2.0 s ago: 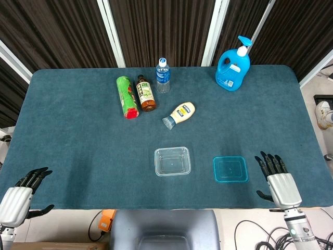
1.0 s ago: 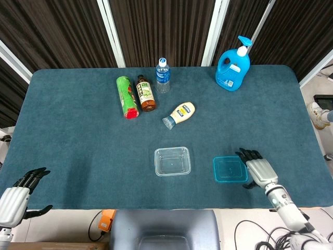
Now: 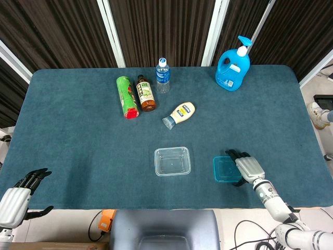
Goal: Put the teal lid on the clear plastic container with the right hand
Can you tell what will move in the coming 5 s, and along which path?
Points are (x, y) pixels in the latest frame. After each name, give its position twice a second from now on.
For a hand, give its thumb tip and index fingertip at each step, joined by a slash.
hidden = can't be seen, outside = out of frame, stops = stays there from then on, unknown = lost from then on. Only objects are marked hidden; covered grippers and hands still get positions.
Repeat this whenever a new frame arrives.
teal lid: (231, 169) (224, 163) (203, 160) (177, 162) (171, 162) (170, 162) (170, 161) stops
right robot hand: (233, 184)/(225, 152) (227, 179)/(221, 151) (207, 176)/(200, 150) (184, 177)/(176, 152) (177, 176)/(169, 151) (175, 177)/(167, 151) (178, 176)/(169, 144) (180, 178)/(169, 145) (188, 188)/(172, 158) (190, 192)/(173, 163) (190, 193)/(173, 163)

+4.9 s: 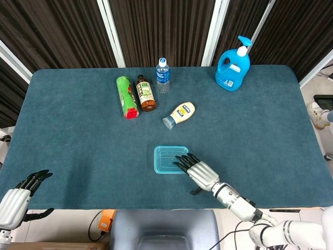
right robot hand: (190, 193)/(173, 163) (185, 189)/(169, 162) (174, 181)/(162, 164) (165, 178)/(158, 176) (162, 177)/(155, 174) (163, 177)/(155, 174) (162, 174)/(154, 171) (160, 169)/(152, 165) (158, 163)/(150, 159) stops

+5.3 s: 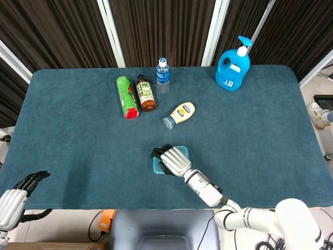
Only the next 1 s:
right robot hand: (159, 162)/(151, 158) (162, 162)/(153, 157) (180, 174)/(169, 169)

